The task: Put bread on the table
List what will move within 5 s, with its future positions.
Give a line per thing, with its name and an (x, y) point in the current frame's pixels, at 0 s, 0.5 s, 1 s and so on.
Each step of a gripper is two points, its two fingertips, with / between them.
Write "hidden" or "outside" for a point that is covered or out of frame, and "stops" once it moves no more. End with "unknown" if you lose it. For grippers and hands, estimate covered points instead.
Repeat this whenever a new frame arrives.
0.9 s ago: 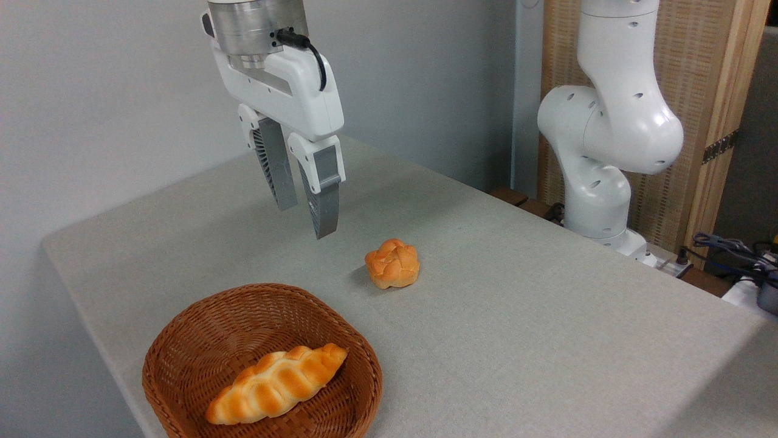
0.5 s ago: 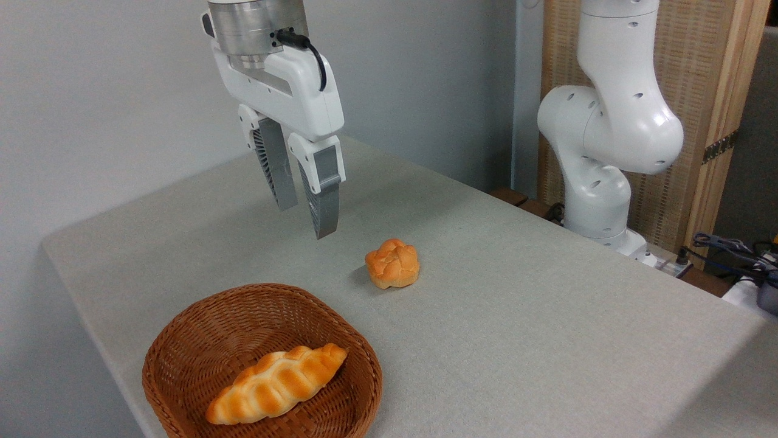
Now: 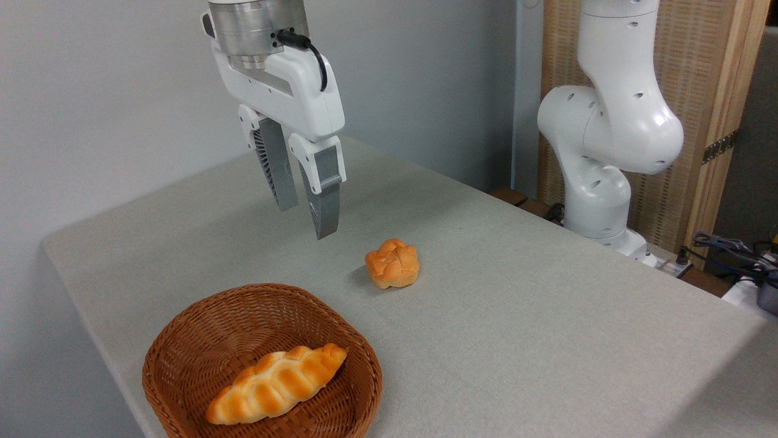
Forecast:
long braided bread: (276, 384) (276, 384) (276, 384) (276, 384) (276, 386) (276, 387) (275, 387) (276, 384) (278, 380) (229, 329) (292, 250)
robot gripper: (287, 209)/(326, 236) (289, 215)/(327, 243) (277, 263)/(315, 295) (264, 312)/(304, 346) (261, 363)/(300, 401) (261, 373)/(297, 409) (265, 374)/(299, 407) (270, 370)/(297, 396) (274, 364)/(294, 382) (227, 309)/(245, 327) (288, 232)/(308, 249)

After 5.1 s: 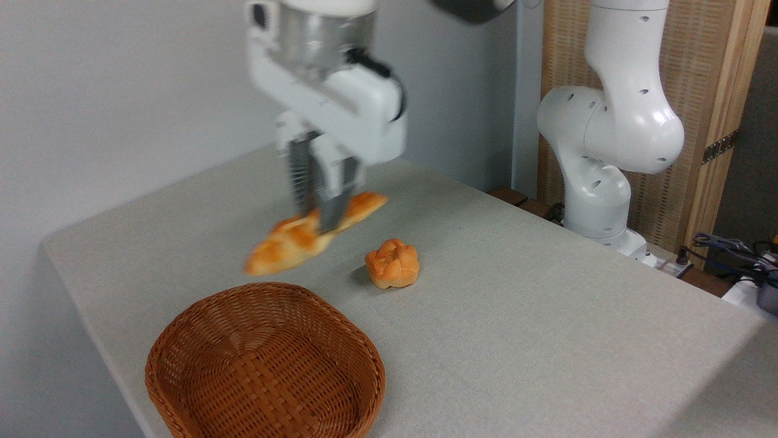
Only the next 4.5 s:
long braided bread: (311, 234) (367, 250) (424, 267) (454, 285) (494, 339) (511, 362) stops
robot gripper: (306, 217)/(327, 232) (361, 236)/(381, 251) (415, 255)/(434, 269) (432, 258)/(454, 273) (408, 233)/(446, 258) (368, 206)/(411, 238) (321, 207)/(365, 239) (302, 212)/(345, 244) (298, 212)/(340, 243) (294, 213)/(336, 241)

